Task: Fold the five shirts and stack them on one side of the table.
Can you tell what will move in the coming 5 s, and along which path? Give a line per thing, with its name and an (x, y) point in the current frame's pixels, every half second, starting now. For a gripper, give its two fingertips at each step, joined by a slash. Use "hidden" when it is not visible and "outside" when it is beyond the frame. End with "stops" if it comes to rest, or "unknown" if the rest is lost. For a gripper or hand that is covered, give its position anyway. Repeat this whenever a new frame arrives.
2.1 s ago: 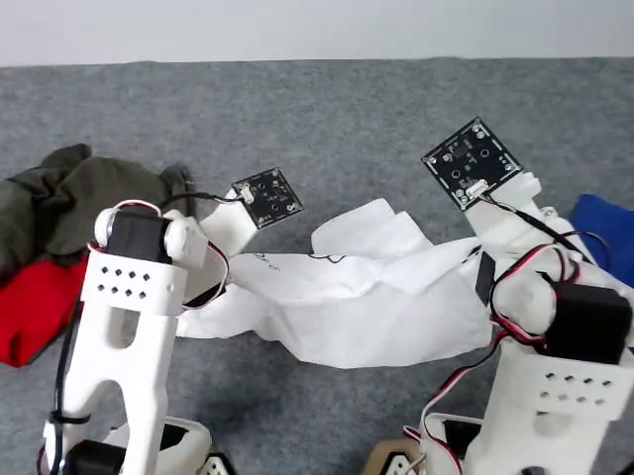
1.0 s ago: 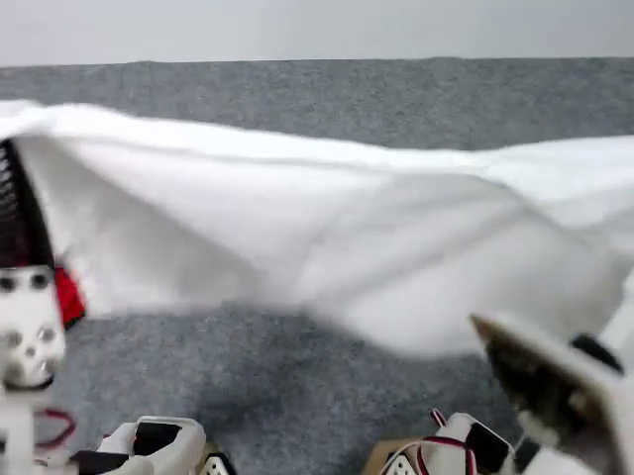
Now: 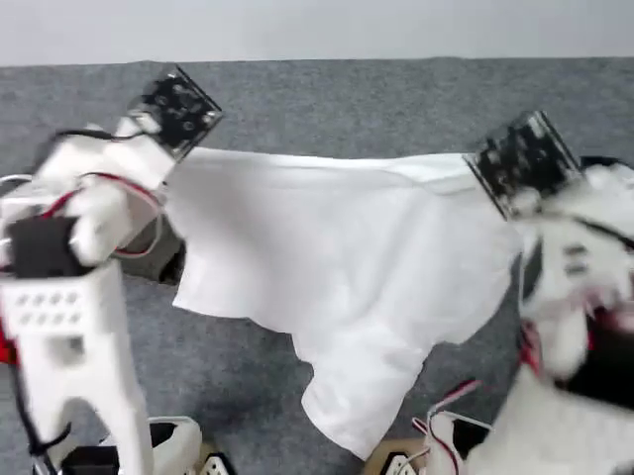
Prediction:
white printed t-shirt: (347, 262) (342, 247) (322, 267) (322, 273) (322, 274) (323, 272) (324, 268) (322, 249) (349, 173) (376, 187) (364, 235)
left gripper: (157, 170)/(164, 175) (181, 142)/(188, 146) (188, 123)/(194, 128) (192, 163)/(199, 168) (193, 183)/(200, 188) (191, 177)/(198, 182) (185, 163)/(192, 168) (168, 123)/(176, 128) (112, 74)/(122, 79) (114, 114)/(124, 122) (138, 163)/(147, 168)
right gripper: (573, 166)/(584, 160) (517, 133)/(531, 126) (515, 81)/(547, 42) (454, 135)/(486, 120) (404, 172)/(430, 168) (402, 162)/(419, 161) (406, 138)/(417, 137) (416, 87)/(424, 85) (504, 23)/(527, 22) (550, 45)/(585, 46) (510, 88)/(532, 86)

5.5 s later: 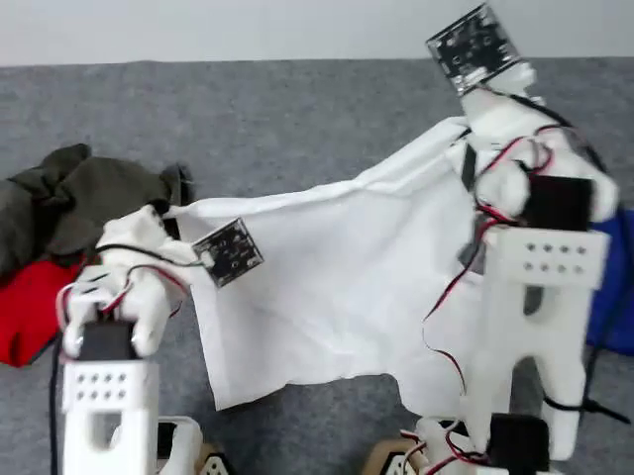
white printed t-shirt: (352, 282) (354, 253) (362, 219) (364, 226) (364, 237) (364, 236) (362, 243) (362, 255) (366, 274) (369, 283) (369, 286)
left gripper: (162, 211)/(170, 215) (184, 146)/(191, 150) (216, 99)/(223, 104) (226, 116)/(233, 120) (227, 136)/(234, 141) (229, 137)/(236, 142) (228, 134)/(235, 139) (220, 152)/(227, 157) (207, 220)/(214, 225) (200, 262)/(210, 267) (199, 280)/(214, 284)
right gripper: (470, 131)/(478, 126) (465, 110)/(474, 105) (477, 85)/(485, 80) (476, 94)/(484, 89) (474, 126)/(482, 121) (475, 126)/(483, 121) (480, 156)/(488, 152) (481, 187)/(489, 183) (476, 249)/(484, 246) (476, 291)/(484, 288) (479, 313)/(489, 311)

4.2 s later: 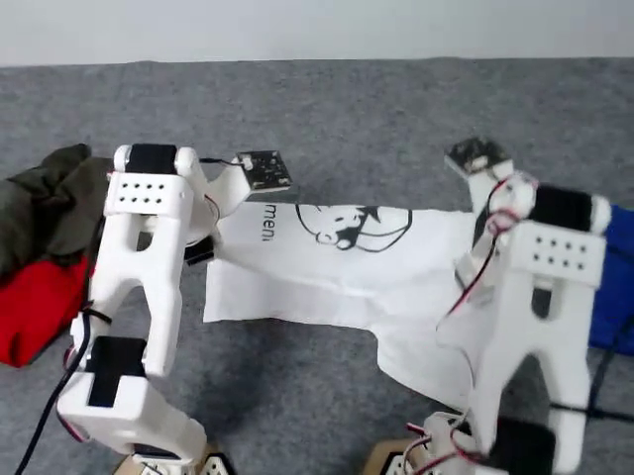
left gripper: (201, 251)/(208, 256) (200, 269)/(212, 273) (198, 287)/(215, 291) (195, 255)/(212, 259) (197, 238)/(211, 243) (226, 244)/(239, 250) (295, 259)/(307, 268) (365, 275)/(374, 286) (417, 333)/(407, 355) (436, 356)/(414, 385) (441, 349)/(434, 360)
right gripper: (474, 277)/(481, 274) (477, 300)/(486, 297) (481, 322)/(491, 320) (483, 283)/(500, 279) (478, 239)/(495, 235) (495, 225)/(513, 221) (530, 219)/(551, 214) (565, 213)/(589, 208) (565, 230)/(587, 225) (565, 237)/(586, 232) (565, 237)/(586, 232)

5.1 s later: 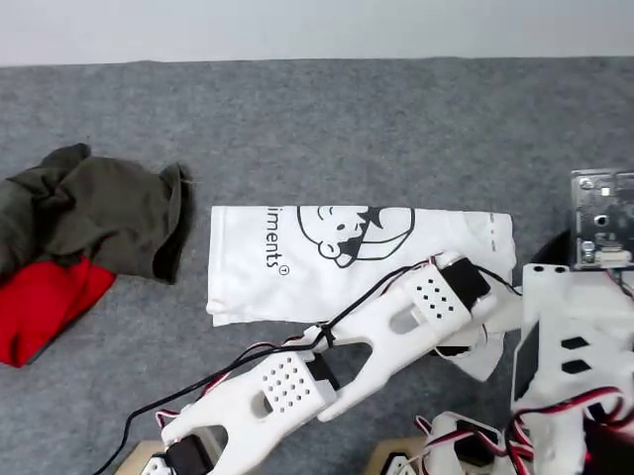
white printed t-shirt: (374, 277) (364, 265) (359, 262) stops
left gripper: (442, 347)/(439, 353) (424, 294)/(422, 300) (402, 272)/(402, 279) (383, 253)/(385, 261) (382, 250)/(386, 262) (404, 266)/(408, 279) (386, 234)/(393, 244) (398, 248)/(403, 259) (387, 237)/(394, 247) (309, 187)/(323, 195) (223, 207)/(257, 217)
right gripper: (565, 237)/(586, 232) (565, 237)/(586, 232) (569, 242)/(590, 236) (579, 251)/(598, 245) (602, 273)/(622, 269) (602, 273)/(622, 269) (602, 273)/(622, 269) (602, 274)/(622, 270) stops

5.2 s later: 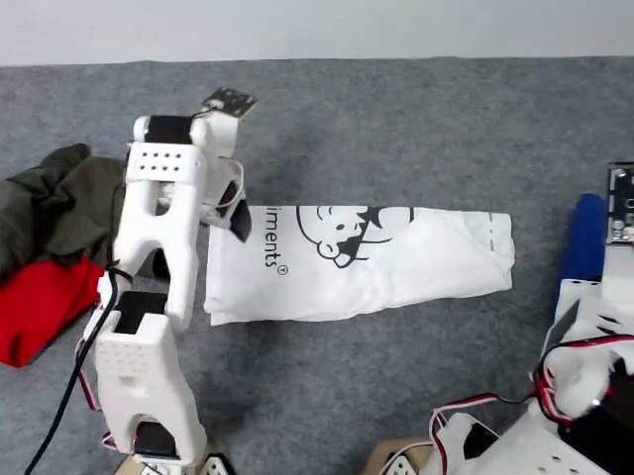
white printed t-shirt: (355, 259) (355, 259) (355, 259) (356, 259) (353, 259) (287, 257) (312, 257) (347, 255) (365, 255) (374, 255) (376, 259)
left gripper: (198, 230)/(244, 240) (192, 253)/(239, 265) (195, 255)/(237, 266) (223, 259)/(238, 265) (224, 260)/(232, 265) (149, 247)/(157, 250) (228, 218)/(236, 222) (334, 222)/(341, 227) (395, 240)/(401, 245) (424, 257)/(434, 267) (388, 219)/(398, 226)
right gripper: (602, 279)/(622, 275) (598, 283)/(618, 279) (598, 283)/(618, 279) (598, 286)/(618, 282) (594, 293)/(614, 289) stops

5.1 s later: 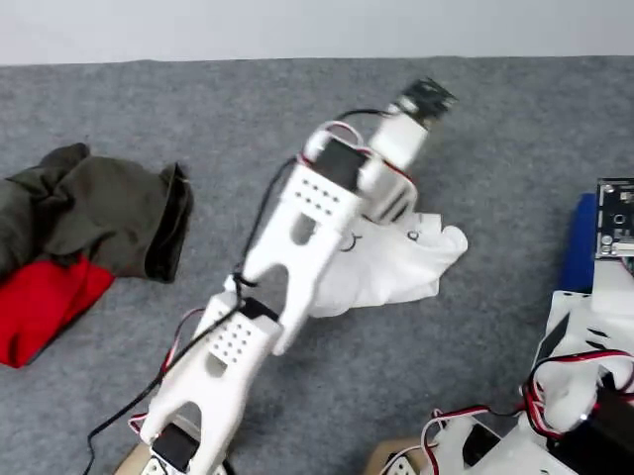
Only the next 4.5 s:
white printed t-shirt: (376, 259) (376, 259) (386, 282) (386, 283) (386, 283) (386, 283) (386, 283) (386, 283) (382, 277) (376, 262)
left gripper: (380, 211)/(391, 218) (354, 239)/(363, 244) (414, 311)/(420, 317) (357, 256)/(366, 262) (270, 221)/(281, 226) (139, 214)/(151, 216) (109, 226)/(121, 226) (109, 226)/(121, 226) (112, 230)/(124, 230) (113, 232)/(125, 232)
right gripper: (594, 295)/(614, 291) (594, 295)/(614, 291) (594, 295)/(614, 291) (585, 305)/(605, 302) (552, 300)/(573, 298) (481, 272)/(507, 271) (456, 257)/(495, 259) (437, 260)/(469, 259) (435, 241)/(451, 241) (430, 212)/(441, 211)

